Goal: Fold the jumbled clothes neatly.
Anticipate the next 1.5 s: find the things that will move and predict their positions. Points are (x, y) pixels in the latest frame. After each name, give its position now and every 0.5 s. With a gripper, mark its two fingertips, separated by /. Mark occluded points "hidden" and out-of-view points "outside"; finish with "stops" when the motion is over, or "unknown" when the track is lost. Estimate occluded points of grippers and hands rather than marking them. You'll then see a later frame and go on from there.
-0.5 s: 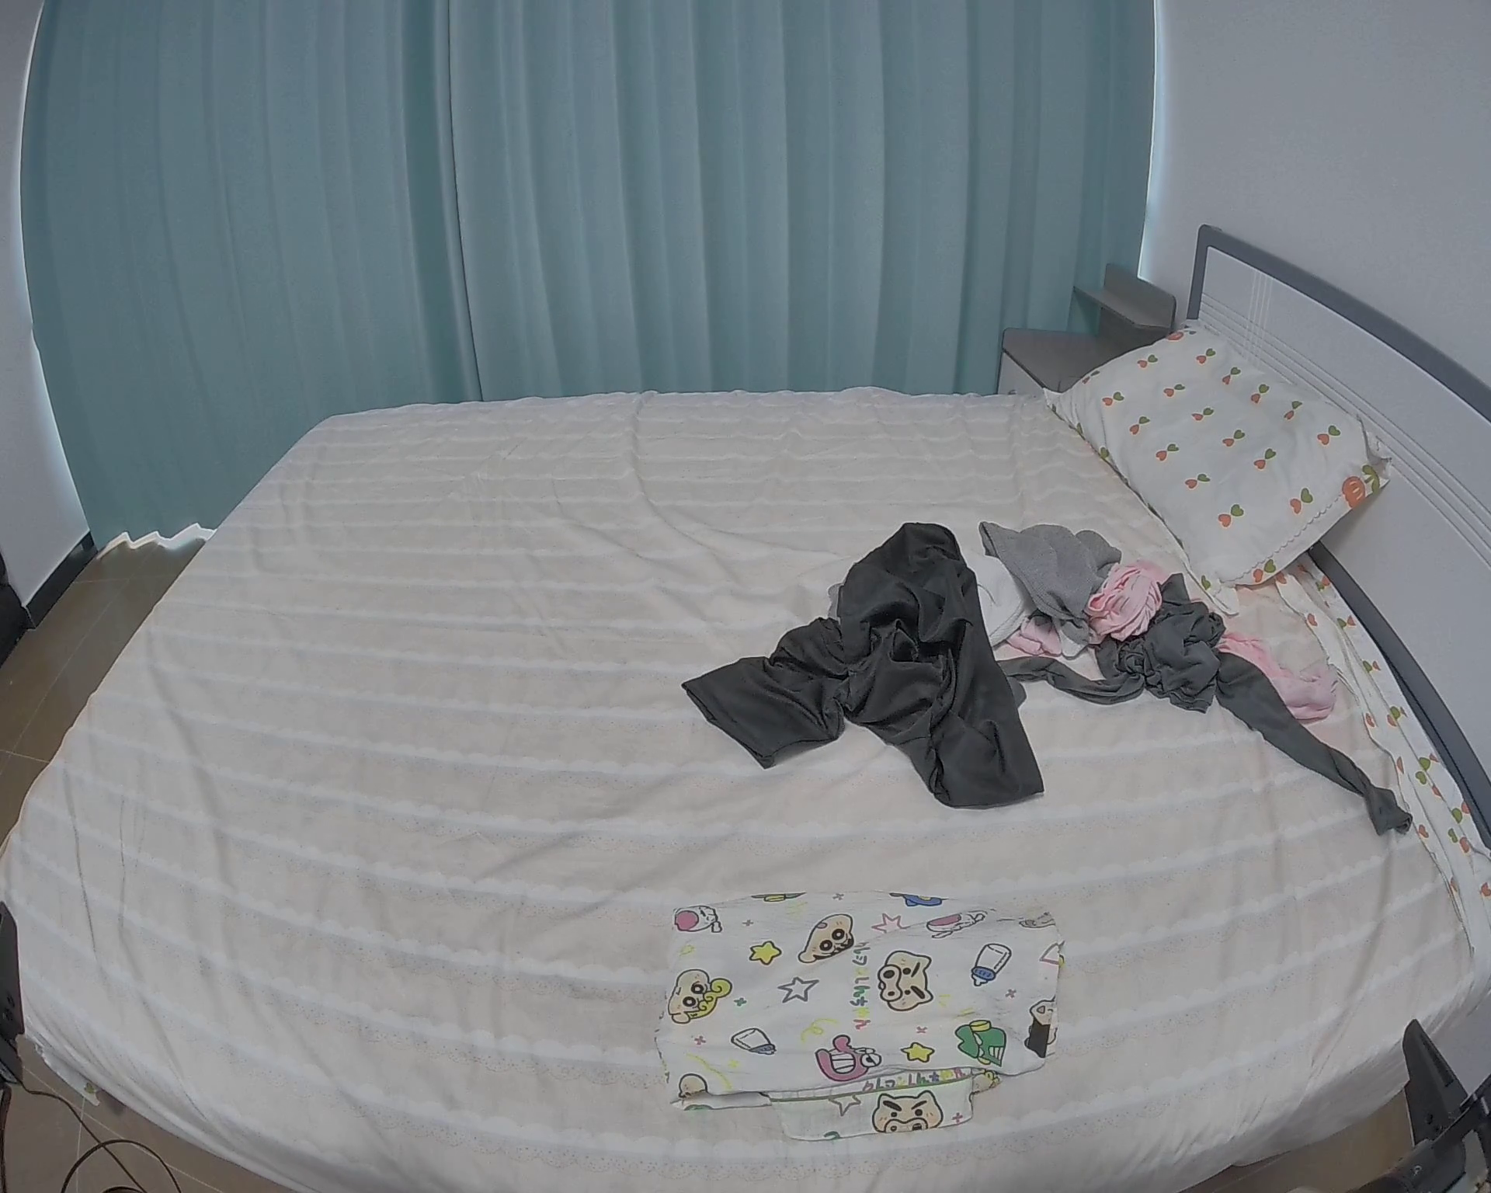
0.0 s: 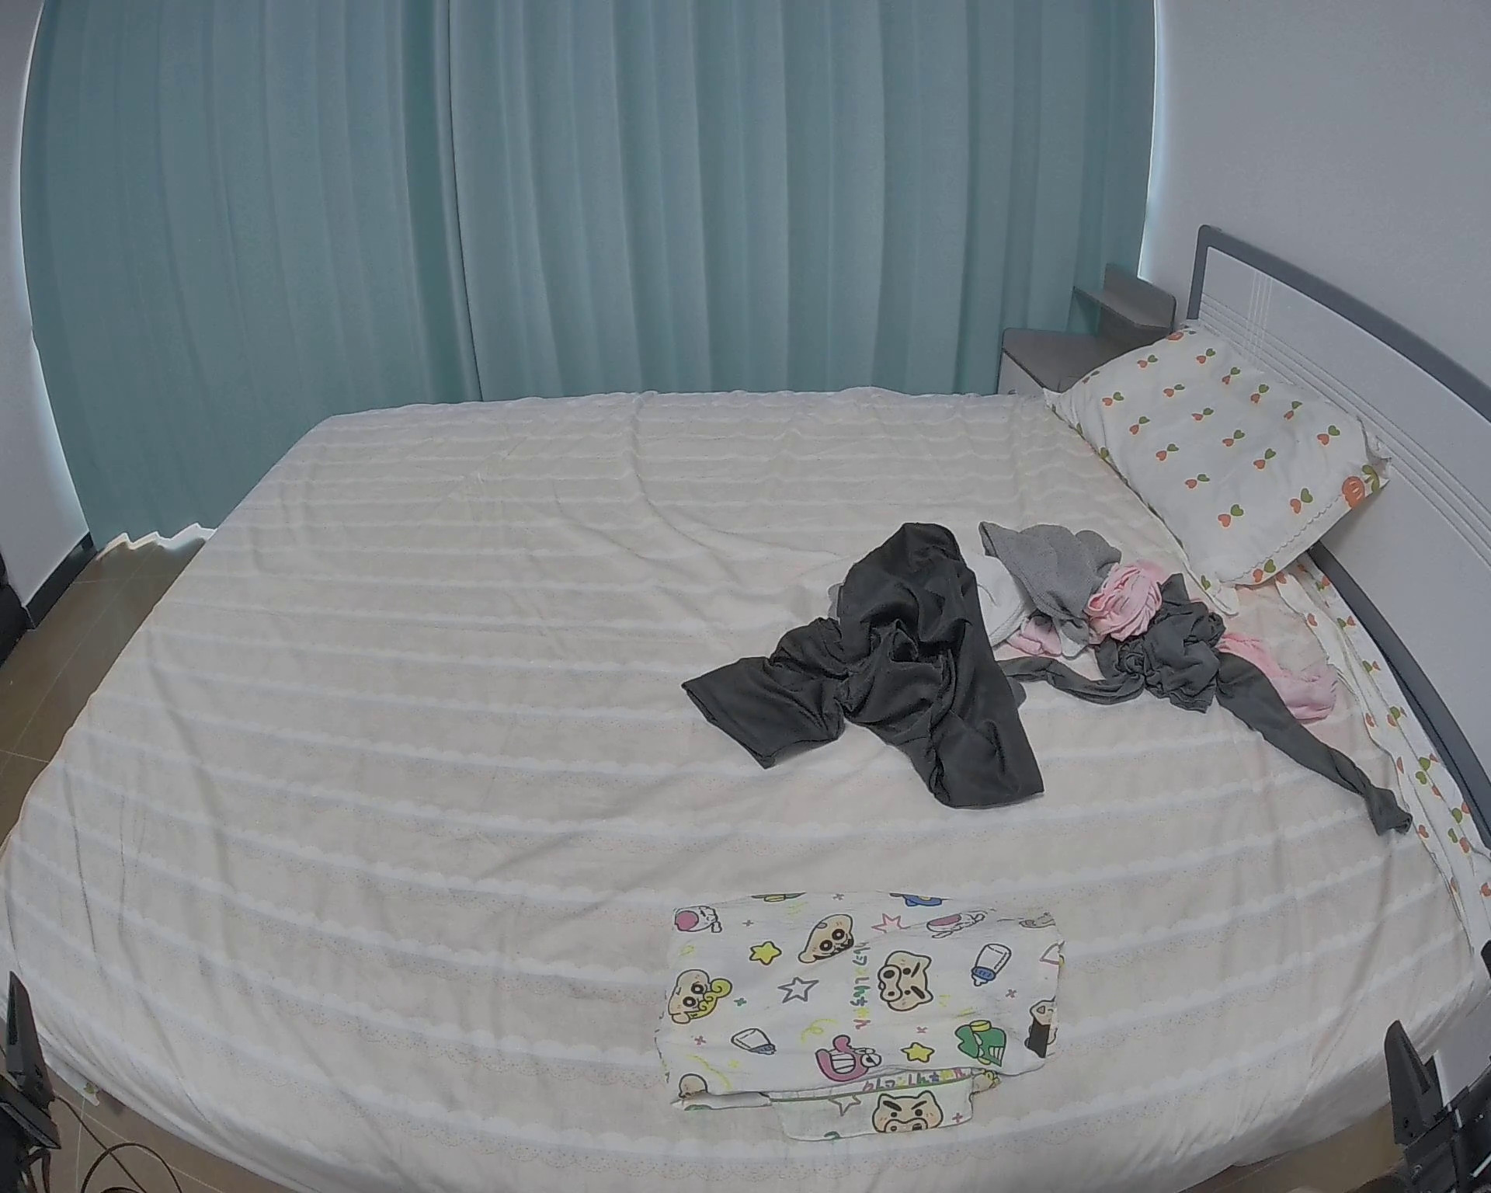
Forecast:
robot's left gripper: outside/(25, 982) (13, 962)/(112, 999) (51, 978)/(158, 1035) (76, 996)/(185, 1058)
robot's right gripper: (1396, 1019)/(1484, 946) (1374, 1041)/(1460, 960) stops

